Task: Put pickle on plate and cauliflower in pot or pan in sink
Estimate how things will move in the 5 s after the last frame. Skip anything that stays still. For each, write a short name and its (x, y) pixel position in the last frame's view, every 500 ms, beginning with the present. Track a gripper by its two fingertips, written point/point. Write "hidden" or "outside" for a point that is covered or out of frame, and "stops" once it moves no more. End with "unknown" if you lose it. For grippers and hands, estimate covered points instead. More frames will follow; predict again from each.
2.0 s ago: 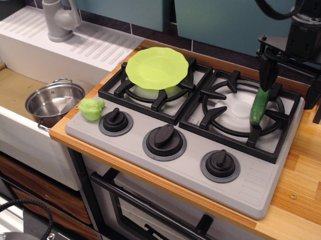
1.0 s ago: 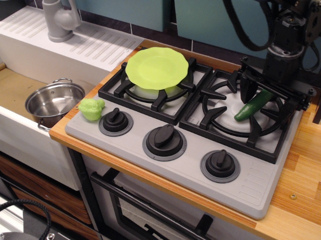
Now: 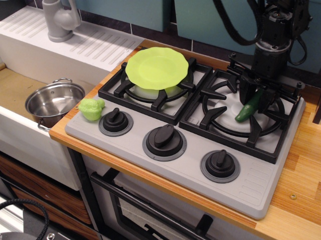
dark green pickle: (252, 104) (259, 109) (266, 114) (253, 107) (227, 90) (200, 73) (180, 59) (173, 56) (164, 61) (162, 63) (164, 66)
black robot gripper: (244, 104)/(261, 113) (251, 108)/(268, 117) (258, 112)/(275, 121) (245, 105)/(261, 113) (217, 90)/(232, 97) (190, 75)/(203, 82) (171, 61)/(181, 68) (164, 57)/(175, 65) (155, 61)/(169, 71) (150, 63)/(172, 79) (154, 54)/(177, 70)

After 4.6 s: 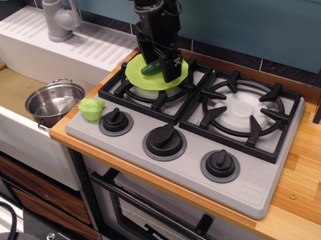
dark green pickle: (161, 64) (165, 67) (169, 71) stops
black robot gripper: (149, 64)/(172, 80) (155, 52)/(178, 67) (160, 40)/(184, 54) (150, 35)/(174, 52) (130, 36)/(153, 56) (109, 36)/(132, 61) (80, 53)/(104, 77) (66, 76)/(90, 98) (77, 84)/(100, 103) (81, 87)/(104, 106) (82, 96)/(103, 114)

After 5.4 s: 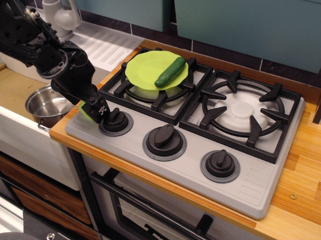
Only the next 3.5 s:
light green cauliflower: (91, 109) (93, 102) (78, 79) (51, 78) (45, 89) (48, 99) (57, 107) (57, 107)
black robot gripper: (83, 105)/(102, 121) (88, 100)/(102, 113) (75, 79)/(86, 89) (48, 79)/(56, 89) (42, 90)/(49, 101) (43, 96)/(50, 107) (39, 89)/(49, 104) (33, 65)/(43, 79)

